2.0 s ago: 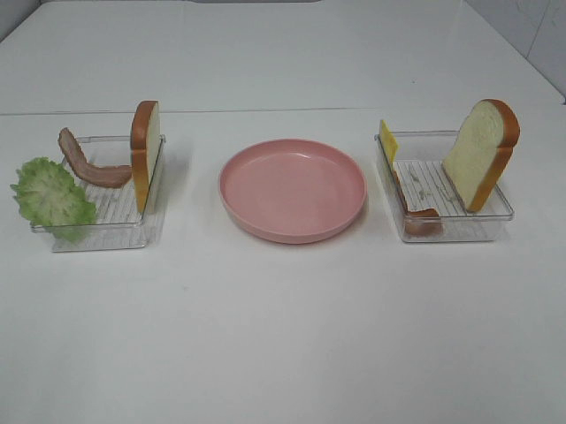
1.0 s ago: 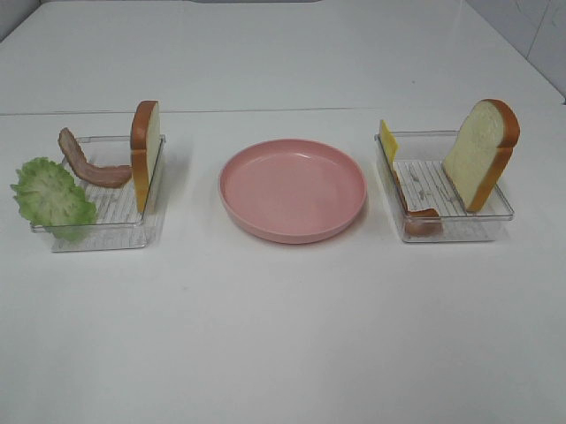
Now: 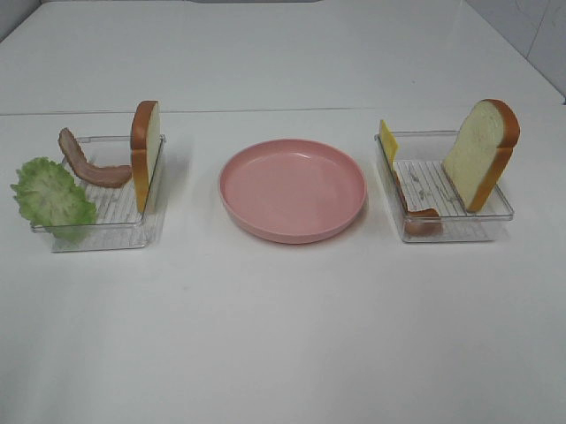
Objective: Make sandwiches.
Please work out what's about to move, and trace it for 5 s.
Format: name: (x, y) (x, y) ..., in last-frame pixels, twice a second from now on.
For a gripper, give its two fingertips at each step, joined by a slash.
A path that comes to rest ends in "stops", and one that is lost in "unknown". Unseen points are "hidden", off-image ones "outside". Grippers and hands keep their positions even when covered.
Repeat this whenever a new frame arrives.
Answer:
white bread slice: (145, 155) (145, 155) (145, 155) (145, 155) (145, 155) (145, 156) (137, 149) (169, 128) (246, 105) (285, 121) (311, 152)
left gripper: outside outside outside (32, 90)/(110, 79) (83, 116)/(163, 105) (110, 144)/(174, 137) (121, 122)/(148, 128) (146, 98)/(175, 105) (216, 75)/(247, 81) (256, 93)/(285, 97) (284, 126)/(310, 129)

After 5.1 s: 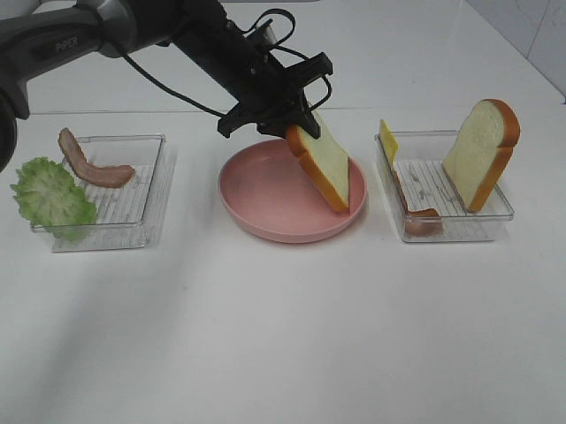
white bread slice: (318, 160) (308, 170) (298, 180) (289, 190) stops
left gripper: (292, 135)/(317, 137) (271, 129)/(312, 125) (250, 122)/(308, 112) (223, 115)/(297, 99) (122, 89)/(198, 76) (20, 63)/(99, 53) (0, 128)/(57, 116) (0, 176)/(63, 164) (0, 196)/(74, 185) (4, 196)/(75, 187) (20, 185)/(56, 187)

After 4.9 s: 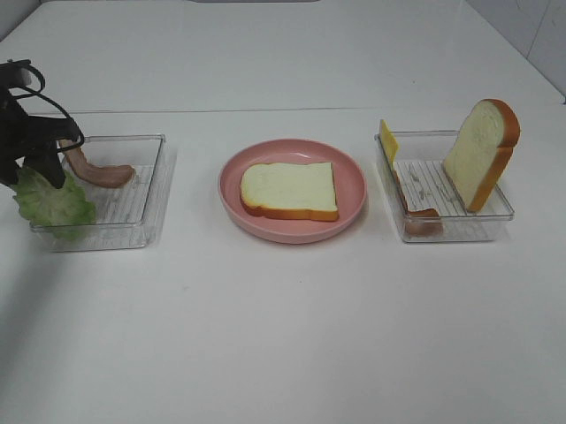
green lettuce leaf: (53, 197) (56, 197) (72, 142) (176, 115) (276, 107) (329, 142) (323, 163) (303, 182) (293, 184) stops
left gripper: (13, 185)/(59, 187) (37, 185)/(48, 188) (61, 127)/(69, 129) (167, 100)/(175, 102) (268, 94)/(276, 95) (321, 129)/(328, 129) (311, 148)/(319, 148) (271, 173)/(294, 169) (250, 170)/(316, 143) (231, 121)/(302, 102) (185, 78)/(263, 72)

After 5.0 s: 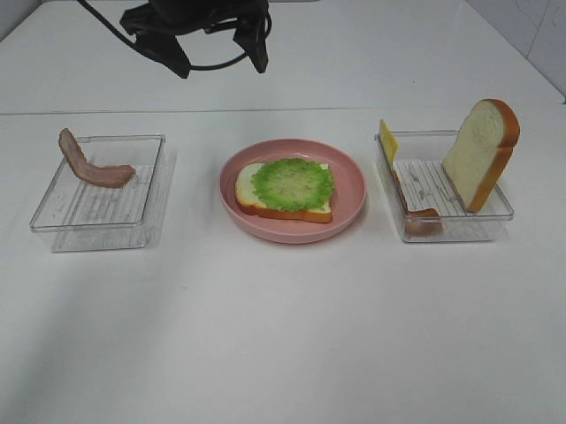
bacon strip: (91, 168) (91, 168) (91, 168) (91, 168) (91, 168) (91, 168) (92, 168) (121, 155) (182, 127) (242, 99) (312, 98)
left gripper: (185, 78)/(263, 72) (34, 79)/(120, 68) (10, 111)/(83, 99) (1, 140)/(73, 126) (19, 149)/(88, 134) (41, 151)/(84, 142) (59, 148)/(73, 144) (96, 131)/(102, 130) (165, 100)/(170, 98) (233, 69)/(239, 67) (305, 67)/(311, 64)

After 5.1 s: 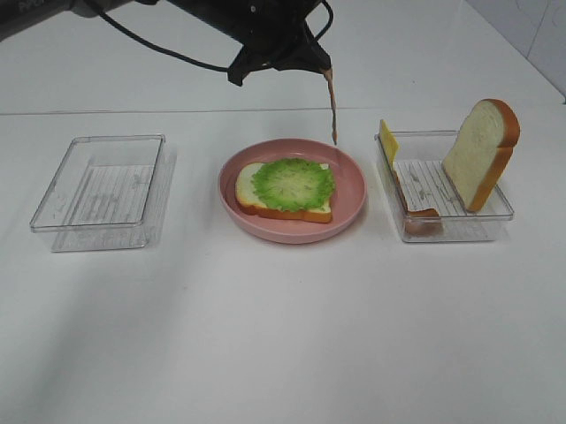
bacon strip: (333, 104) (345, 145) (327, 168) (310, 174) (295, 180) stops
left gripper: (325, 73)/(331, 69) (336, 111)/(342, 107) (302, 140)/(309, 139) (275, 151)/(293, 148) (247, 154)/(280, 150) (209, 112)/(280, 107) outside outside outside outside outside

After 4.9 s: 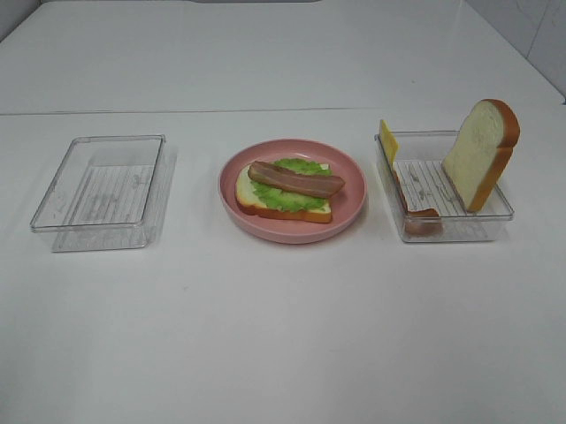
right gripper: outside outside outside outside outside outside outside outside (502, 203)/(555, 192) (405, 178)/(476, 165) (365, 189)/(436, 175)

